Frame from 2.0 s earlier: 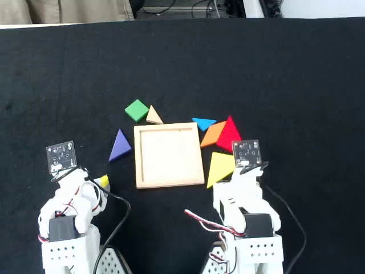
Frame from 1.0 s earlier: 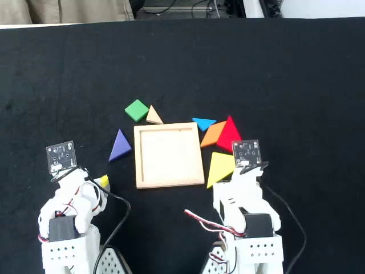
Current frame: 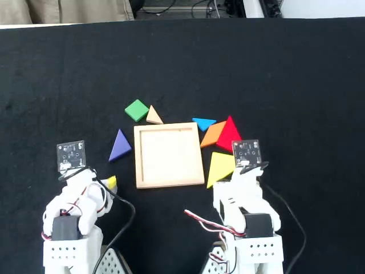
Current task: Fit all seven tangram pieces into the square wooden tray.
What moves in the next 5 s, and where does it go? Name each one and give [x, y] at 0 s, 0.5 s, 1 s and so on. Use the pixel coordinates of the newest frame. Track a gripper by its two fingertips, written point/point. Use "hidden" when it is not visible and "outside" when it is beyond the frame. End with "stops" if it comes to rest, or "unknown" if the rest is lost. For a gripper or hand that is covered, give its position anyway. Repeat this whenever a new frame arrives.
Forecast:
left gripper: [90, 173]/[114, 176] [93, 164]/[118, 163] [85, 157]/[111, 152] [76, 155]/[100, 148] [71, 158]/[93, 153] [72, 147]/[95, 142] [88, 140]/[111, 136] [91, 140]/[114, 136] [91, 141]/[113, 138] [91, 143]/[112, 140] [90, 140]/[112, 137]
right gripper: [227, 182]/[235, 180] [219, 166]/[231, 166] [223, 154]/[237, 156] [229, 150]/[245, 154] [229, 153]/[244, 156] [229, 154]/[244, 156] [227, 152]/[241, 153] [227, 154]/[240, 153] [227, 157]/[240, 155] stops

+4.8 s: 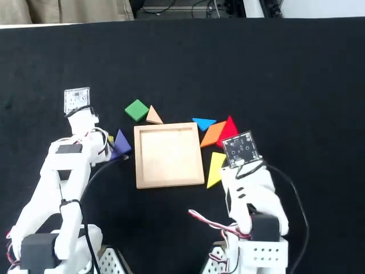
right gripper: [228, 158]/[241, 155] [222, 159]/[236, 154] [220, 179]/[222, 168] [224, 179]/[222, 165] [228, 168]/[223, 153] [228, 165]/[222, 149] [228, 165]/[222, 150] [228, 166]/[223, 150] [228, 167]/[223, 150] [228, 167]/[224, 149] [227, 167]/[226, 148]

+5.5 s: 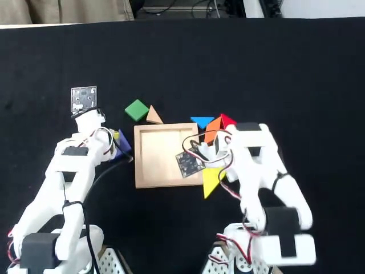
square wooden tray: [168, 155] [168, 155] [165, 157] [158, 160] [151, 163] [151, 164] [153, 165] [154, 166] [154, 166] [157, 161] [159, 157]
large yellow triangle: [216, 174] [216, 174] [211, 178] [197, 191] [184, 203] [181, 207] [181, 208] stops
purple triangle: [120, 147] [120, 147] [118, 147] [114, 149] [110, 151] stops
left gripper: [96, 137]/[117, 134] [96, 137]/[117, 134] [97, 137]/[119, 134] [101, 136]/[122, 134] [105, 135]/[125, 134] [110, 144]/[130, 145] [115, 154]/[136, 160] [120, 164]/[141, 175] [105, 159]/[126, 165] [96, 154]/[118, 155] [94, 154]/[116, 154]
right gripper: [225, 165]/[229, 145] [227, 172]/[229, 153] [223, 176]/[224, 158] [210, 175]/[209, 158] [197, 173]/[195, 158] [202, 170]/[205, 157] [212, 166]/[221, 157] [222, 162]/[237, 156] [192, 152]/[205, 144] [182, 146]/[194, 138] [178, 136]/[190, 129]

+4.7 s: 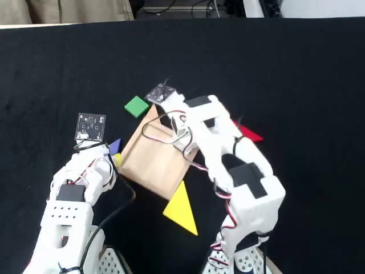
square wooden tray: [159, 158] [159, 156] [159, 155] [158, 155] [156, 158] [154, 160] [153, 162] [154, 162] [154, 162] [159, 158] [167, 152]
green square: [136, 107] [136, 107] [135, 106] [132, 106] [127, 105] [122, 104] [119, 104] stops
small tan triangle: [153, 114] [152, 113] [151, 112] [148, 113] [140, 117] [132, 120] [128, 123] stops
left gripper: [97, 154]/[119, 155] [93, 154]/[115, 154] [88, 155]/[110, 153] [88, 157]/[109, 155] [94, 162]/[115, 163] [99, 167]/[120, 171] [103, 171]/[124, 176] [105, 172]/[125, 178] [107, 173]/[125, 179] [116, 173]/[134, 181] [131, 174]/[148, 184]
right gripper: [184, 143]/[196, 135] [174, 132]/[186, 125] [165, 122]/[177, 116] [162, 118]/[175, 112] [171, 125]/[183, 118] [179, 131]/[192, 124] [187, 137]/[201, 130] [197, 142]/[211, 136] [207, 148]/[220, 142] [216, 148]/[229, 143] [225, 146]/[238, 142]

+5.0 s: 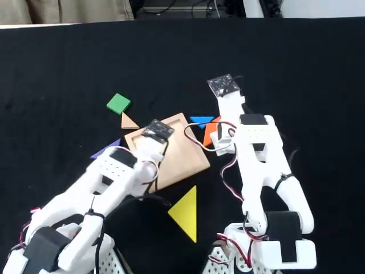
left gripper: [131, 174]/[148, 184] [108, 162]/[128, 170] [86, 155]/[106, 156] [86, 155]/[106, 156] [103, 164]/[123, 170] [123, 176]/[141, 188] [162, 194]/[176, 211] [170, 200]/[185, 215] [177, 206]/[201, 213] [179, 205]/[205, 210] [179, 202]/[207, 206]
right gripper: [225, 146]/[238, 142] [218, 151]/[232, 147] [208, 158]/[221, 150] [209, 160]/[223, 154] [214, 158]/[229, 152] [215, 157]/[229, 151] [230, 151]/[244, 148] [233, 150]/[247, 148] [243, 149]/[257, 148] [249, 146]/[263, 146] [253, 142]/[267, 143]

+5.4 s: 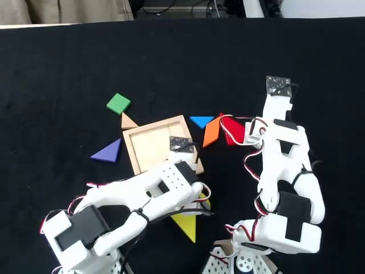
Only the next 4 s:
large yellow triangle: [186, 213] [186, 213] [186, 213] [186, 213] [186, 213] [188, 210] [188, 187] [168, 166] [165, 159]
left gripper: [179, 200]/[208, 203] [180, 200]/[204, 204] [180, 200]/[201, 204] [180, 200]/[201, 204] [181, 200]/[201, 204] [182, 197]/[200, 202] [182, 176]/[200, 180] [162, 156]/[176, 171] [161, 150]/[172, 165]

